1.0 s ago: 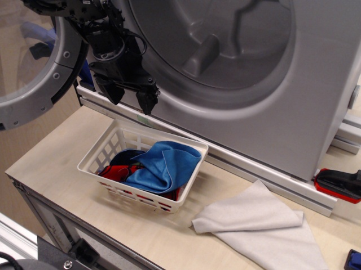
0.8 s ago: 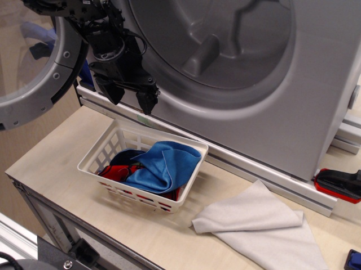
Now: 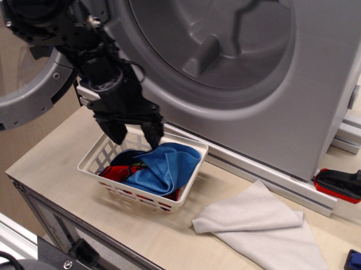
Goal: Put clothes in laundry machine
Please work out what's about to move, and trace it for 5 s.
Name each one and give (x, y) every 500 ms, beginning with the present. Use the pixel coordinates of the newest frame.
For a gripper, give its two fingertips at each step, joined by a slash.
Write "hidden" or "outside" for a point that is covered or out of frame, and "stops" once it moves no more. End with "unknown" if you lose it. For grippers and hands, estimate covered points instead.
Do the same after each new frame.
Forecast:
dark blue cloth: (131, 158) (133, 160) (134, 162) (141, 160) (148, 157) (147, 134) (141, 93) (149, 73) (186, 42) (233, 44) (254, 39)
green cloth: (141, 166) (145, 167) (147, 168) hidden hidden (132, 144) (126, 107) (134, 89) (179, 63) (223, 68) (245, 61)
light blue cloth: (165, 168) (166, 173) (166, 174) (166, 174) (166, 173) (167, 172) (161, 159) (159, 156) (161, 168) stops
red cloth with black trim: (135, 180) (136, 182) (136, 182) (136, 181) (136, 179) (137, 172) (134, 157) (133, 152) (127, 161) stops
black robot gripper: (119, 143)/(155, 148) (129, 156)/(164, 162) (133, 162)/(168, 169) (142, 164)/(163, 169) (150, 165)/(157, 168) (139, 134)/(146, 137) (130, 88)/(137, 90) (138, 70)/(145, 72) (177, 38)/(183, 40) (224, 42)/(231, 45) (246, 37)/(253, 39)

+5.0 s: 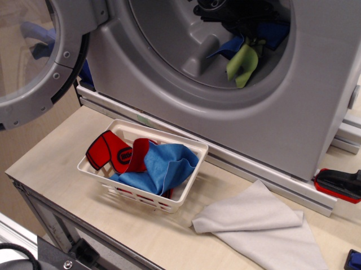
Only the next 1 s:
dark blue cloth: (254, 39) (233, 43) (216, 48)
green cloth: (245, 61) (224, 64) (208, 66)
black robot gripper: (246, 37)/(253, 39) (203, 38)/(229, 41) (162, 44)/(201, 46)

